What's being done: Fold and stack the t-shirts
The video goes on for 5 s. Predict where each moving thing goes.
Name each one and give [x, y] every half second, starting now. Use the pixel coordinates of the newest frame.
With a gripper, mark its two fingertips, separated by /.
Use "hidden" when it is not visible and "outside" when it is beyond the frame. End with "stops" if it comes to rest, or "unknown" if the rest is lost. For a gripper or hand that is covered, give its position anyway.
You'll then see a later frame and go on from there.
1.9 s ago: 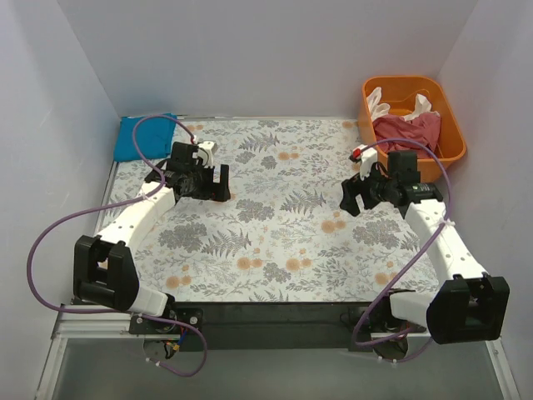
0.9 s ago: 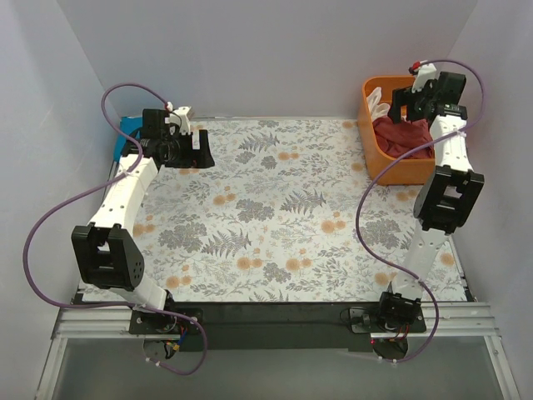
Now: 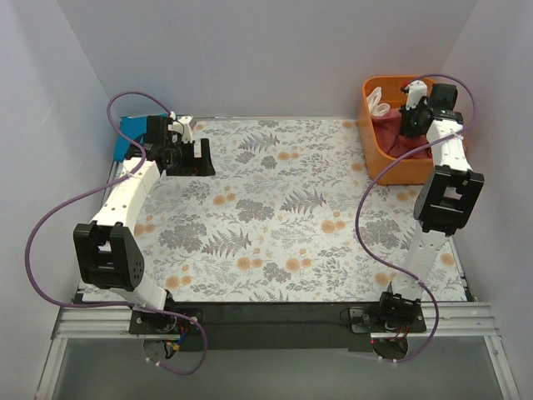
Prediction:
red t-shirt: [405, 135] [416, 93] [377, 81] [324, 157] [301, 204] [303, 205] [297, 200] [266, 221] [252, 239] [251, 241] [238, 223]
robot's left gripper: [190, 173]/[215, 172] [190, 167]/[215, 166] [182, 162]/[208, 159] [183, 164]/[208, 161] [228, 187]/[246, 200] [278, 204]/[294, 222] [272, 195]/[273, 196] [225, 219]/[227, 220] [207, 202]/[223, 208] [267, 199]/[280, 210] [227, 165]/[228, 166]
robot's right gripper: [403, 131]/[403, 131] [435, 49]/[436, 49] outside [313, 125]/[333, 100] [336, 192]/[351, 175] [334, 219]/[347, 217] [332, 218]/[332, 218] [304, 165]/[304, 165] [292, 195]/[304, 187] [327, 201]/[340, 197] [319, 205]/[331, 201]

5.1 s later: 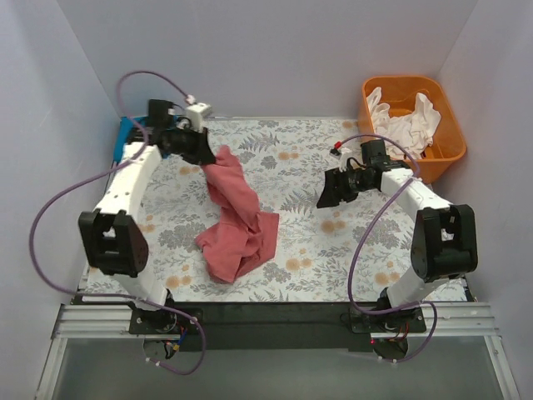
red t-shirt: [236, 221] [220, 227] [217, 228] [225, 227] [265, 225] [266, 230] [265, 229] [262, 223] [262, 227] stops
robot's left gripper: [217, 161]/[218, 162] [184, 199]/[185, 200] [182, 201]/[183, 202] [181, 200]/[183, 201] [183, 217]/[186, 219] [177, 206]/[187, 211] [206, 208]/[215, 206] [201, 183]/[202, 183] [191, 210]/[192, 211] [175, 224]/[181, 230] [177, 243]/[191, 249]
robot's right gripper: [316, 206]/[328, 201] [269, 205]/[278, 198] [248, 201]/[256, 190] [261, 200]/[261, 200] [347, 205]/[347, 205] [353, 229]/[353, 229] [351, 225]/[351, 225] [351, 209]/[351, 209] [357, 192]/[357, 192] [355, 215]/[355, 215] [355, 223]/[355, 223]

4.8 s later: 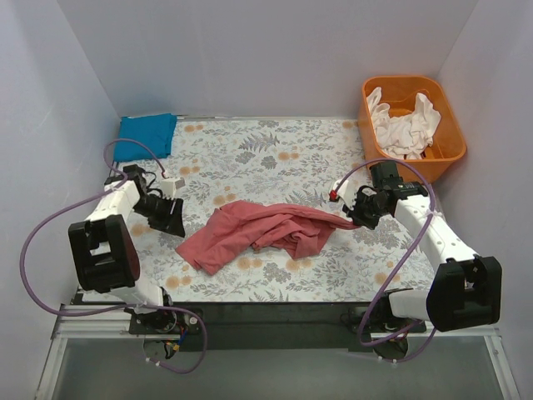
red t-shirt: [261, 230] [261, 230] [259, 226] [257, 223] [257, 223] [255, 213] [248, 184] [251, 168] [259, 157] [267, 148] [277, 206]
robot's left gripper: [177, 233]/[186, 235] [179, 247]/[187, 253] [176, 202]/[185, 207] [175, 209]/[192, 208] [173, 221]/[189, 217] [182, 210]/[184, 209] [168, 163]/[170, 163] [144, 73]/[146, 73] [115, 46]/[117, 46] [34, 50]/[38, 51] [80, 109]/[84, 110]
robot's right gripper: [355, 223]/[355, 223] [354, 224]/[354, 224] [350, 215]/[350, 215] [348, 214]/[348, 214] [348, 215]/[348, 215] [347, 212]/[347, 212] [343, 180]/[343, 180] [357, 98]/[357, 98] [408, 51]/[408, 51] [508, 51]/[508, 51] [461, 74]/[461, 74]

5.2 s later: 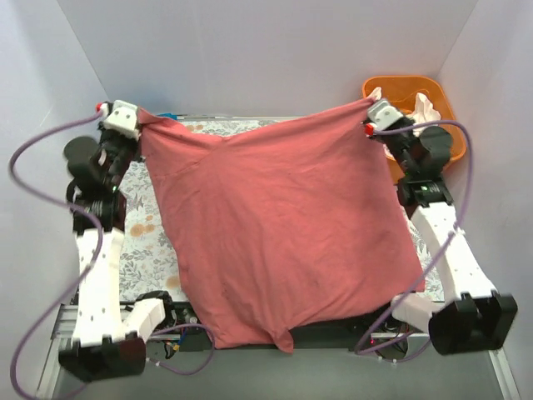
red t-shirt: [277, 223] [266, 213] [266, 214] [267, 217] [273, 233] [273, 233] [272, 233] [268, 232] stops
robot's left gripper: [139, 122]/[141, 123] [171, 142]/[173, 142] [182, 144]/[184, 144] [187, 162]/[188, 163] [197, 218]/[198, 219] [180, 208]/[192, 213] [176, 218]/[183, 217] [164, 191]/[171, 189] [173, 182]/[184, 182] [199, 205]/[212, 208] [202, 217]/[211, 220]
robot's right gripper: [377, 100]/[377, 100] [339, 129]/[339, 129] [335, 128]/[335, 128] [336, 131]/[336, 131] [343, 156]/[343, 156] [340, 170]/[347, 147] [339, 190]/[341, 182] [327, 223]/[328, 215] [319, 196]/[321, 188] [329, 180]/[333, 169] [338, 175]/[341, 164]

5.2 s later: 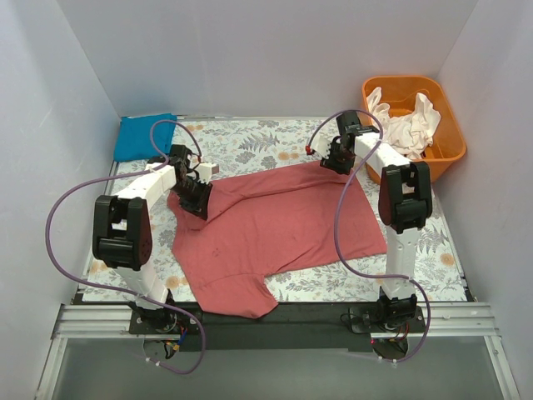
red t-shirt: [268, 232] [268, 232] [268, 232] [268, 232] [268, 232] [268, 232] [269, 231] [274, 229] [273, 228] [264, 221] [250, 210]
robot's left gripper: [205, 218]/[208, 219] [206, 227]/[207, 227] [201, 233]/[208, 240] [209, 200]/[219, 202] [212, 201]/[221, 202] [216, 202]/[222, 203] [231, 205]/[232, 205] [230, 216]/[234, 217] [196, 210]/[202, 210] [180, 178]/[186, 178] [178, 175]/[186, 176]
robot's right gripper: [340, 174]/[342, 164] [344, 186]/[346, 169] [346, 184]/[347, 169] [346, 184]/[348, 166] [345, 187]/[346, 169] [345, 189]/[346, 171] [347, 186]/[348, 172] [348, 182]/[350, 171] [347, 180]/[348, 170] [344, 172]/[347, 164] [335, 161]/[343, 156]

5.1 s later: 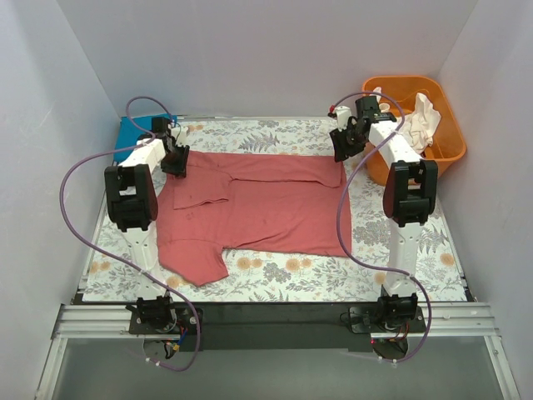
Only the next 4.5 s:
red t-shirt: [248, 208] [250, 206] [251, 204] [252, 204] [252, 204] [252, 204] [252, 204] [251, 204] [251, 203] [252, 192]
robot's left gripper: [178, 175]/[186, 176] [177, 176]/[186, 177] [179, 175]/[187, 176] [174, 177]/[189, 183] [173, 233]/[185, 242] [169, 236]/[181, 246] [176, 248]/[182, 263] [181, 255]/[182, 257] [176, 243]/[176, 244] [175, 209]/[176, 210]
robot's right gripper: [335, 161]/[343, 156] [337, 175]/[345, 171] [339, 164]/[348, 157] [333, 172]/[347, 150] [348, 250]/[349, 235] [348, 243]/[349, 234] [347, 235]/[347, 235] [346, 233]/[346, 233] [351, 235]/[351, 235] [349, 210]/[349, 210]

